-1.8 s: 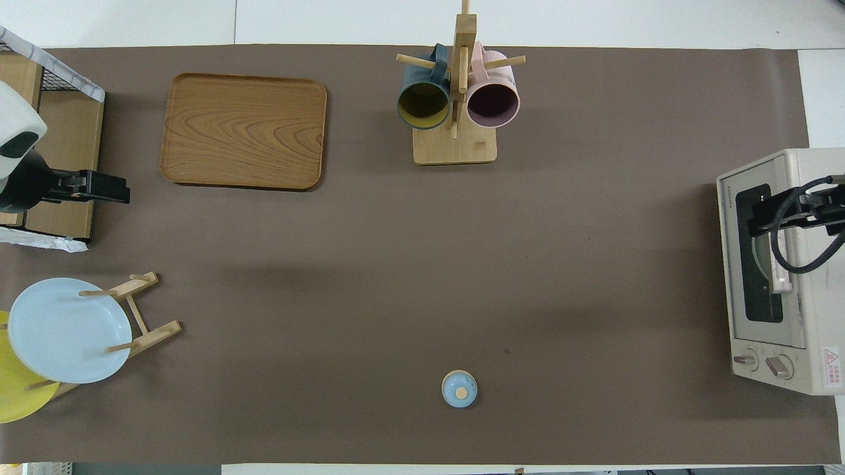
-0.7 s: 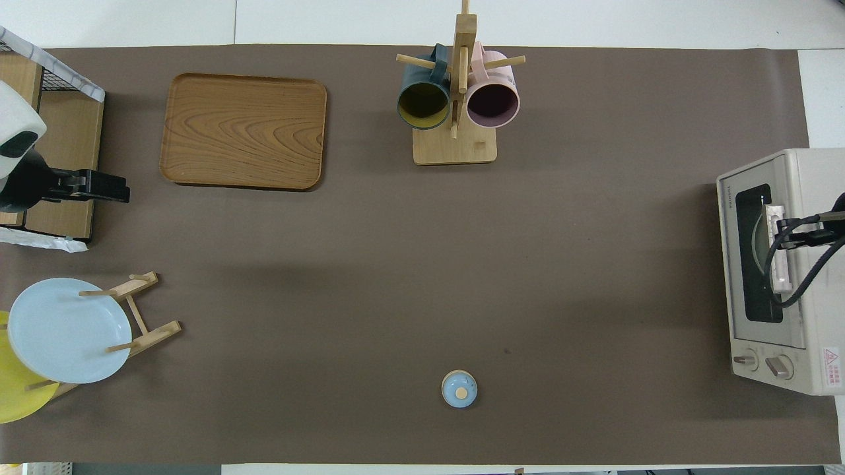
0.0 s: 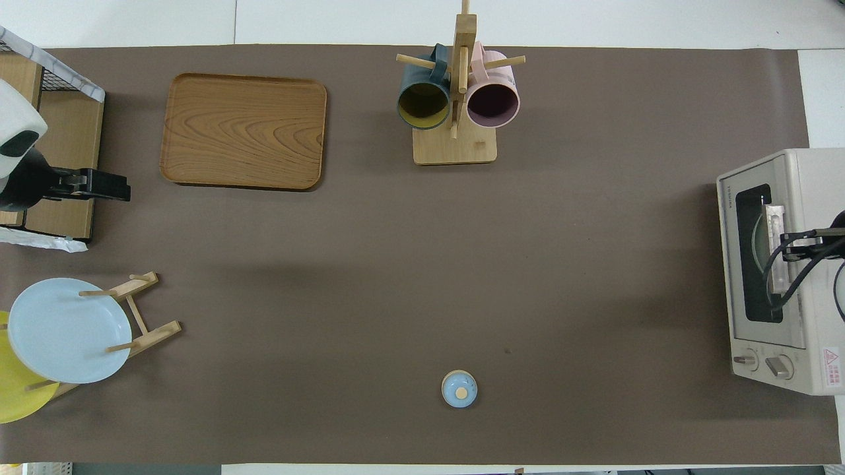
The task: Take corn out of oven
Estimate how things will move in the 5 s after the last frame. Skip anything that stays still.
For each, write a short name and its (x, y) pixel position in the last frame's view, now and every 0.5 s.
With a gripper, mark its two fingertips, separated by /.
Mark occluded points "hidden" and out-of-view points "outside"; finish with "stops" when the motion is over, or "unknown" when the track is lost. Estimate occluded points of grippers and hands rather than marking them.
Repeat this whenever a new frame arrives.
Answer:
toaster oven door: (762, 252) (762, 252) (762, 252) (748, 253) (721, 254) (701, 256) (690, 257) stops
pale green plate: (801, 244) (801, 244) (801, 244) (798, 244) hidden hidden hidden hidden (753, 244) stops
yellow corn cob: hidden hidden hidden (797, 243) hidden hidden hidden hidden hidden (754, 243) (754, 243)
robot's left gripper: (121, 191)/(56, 191) (120, 190)/(55, 190) (120, 190)/(54, 190) (111, 194)/(44, 194) (102, 201)/(33, 201) (103, 203)/(33, 203) (104, 204)/(35, 204) (105, 205)/(36, 204) (107, 205)/(38, 205) (113, 206)/(44, 204) (115, 207)/(46, 206)
robot's right gripper: (788, 254)/(787, 254) (785, 253)/(785, 253) (783, 256)/(782, 256) (762, 256)/(761, 256) (701, 250)/(701, 250) (658, 246)/(657, 246) (641, 248)/(641, 248) (631, 249)/(631, 249) (631, 249)/(630, 249) (610, 252)/(610, 252) (640, 248)/(639, 248)

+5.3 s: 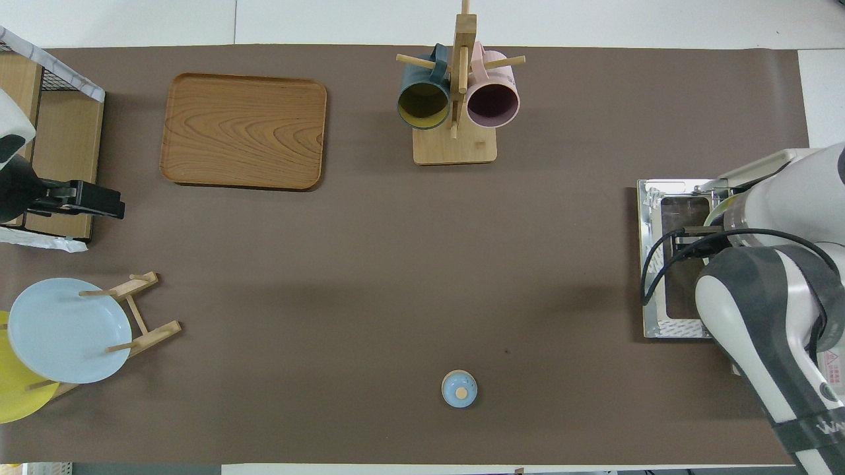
pale green plate: (753, 244) (753, 244) (753, 244) (752, 244) (751, 248) (753, 255) hidden (513, 270) (460, 278) stops
yellow corn cob: (754, 243) (754, 243) (754, 243) (753, 243) (752, 248) (754, 255) hidden (523, 273) (468, 281) stops
robot's left gripper: (115, 208)/(46, 207) (119, 212)/(51, 206) (120, 226)/(60, 198) (124, 230)/(66, 200) (120, 228)/(60, 200) (120, 226)/(60, 199) (118, 225)/(57, 199) (117, 225)/(56, 200) (117, 226)/(56, 201) (119, 227)/(58, 204) (154, 236)/(97, 211)
robot's right gripper: (708, 255)/(680, 254) (717, 257)/(686, 256) (717, 261)/(689, 261) (712, 263)/(689, 263) (704, 262)/(699, 263) (682, 262)/(681, 262) (566, 277)/(564, 277) (444, 272)/(442, 272) (416, 273)/(414, 273) (412, 271)/(393, 267) (484, 264)/(470, 263)

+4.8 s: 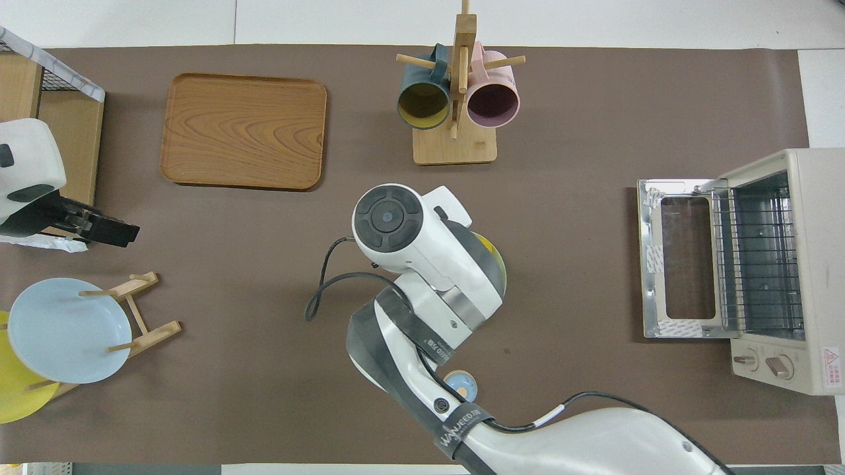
toaster oven door: (684, 259) (684, 259) (684, 259) (684, 259) (684, 259) (684, 259) (688, 257) (711, 255) (744, 253) (762, 252) (762, 252)
yellow corn cob: (463, 281) (463, 281) (463, 281) (463, 281) (463, 281) (463, 281) (463, 281) (461, 278) (407, 253) (285, 198) (226, 144)
robot's left gripper: (131, 231)/(71, 207) (218, 242)/(164, 218) (337, 275)/(285, 250) (427, 295)/(379, 271) (479, 290)/(434, 270) (487, 299)/(445, 278) (489, 299)/(447, 278) (480, 293)/(454, 282) (441, 265)/(412, 256) (300, 201)/(270, 196) (234, 144)/(205, 143)
robot's right gripper: (431, 261)/(415, 258) (545, 290)/(531, 289) (610, 300)/(609, 300) (617, 300)/(616, 300) (627, 304)/(627, 304) (636, 303)/(636, 303) (641, 303)/(640, 303) (683, 298)/(682, 298) (760, 298)/(759, 298) (777, 297)/(776, 297) (773, 286)/(764, 288)

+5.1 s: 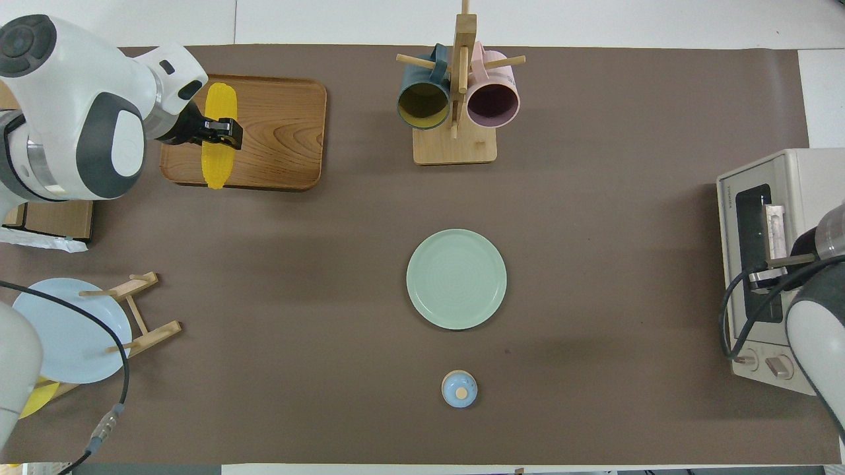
yellow corn cob: (219, 136) (222, 106) (231, 110) (235, 114) stops
robot's left gripper: (236, 138)/(207, 137) (236, 110)/(210, 110) (246, 114)/(220, 114) (245, 104)/(201, 105) (202, 99)/(152, 103) (145, 125)/(83, 127) (98, 173)/(26, 176) (94, 219)/(21, 224) (94, 207)/(22, 212) (100, 202)/(30, 207) (101, 203)/(32, 208)
robot's right gripper: (772, 285)/(762, 286) (773, 270)/(763, 272) (778, 267)/(745, 271) (793, 251)/(724, 259) (822, 244)/(750, 249) stops

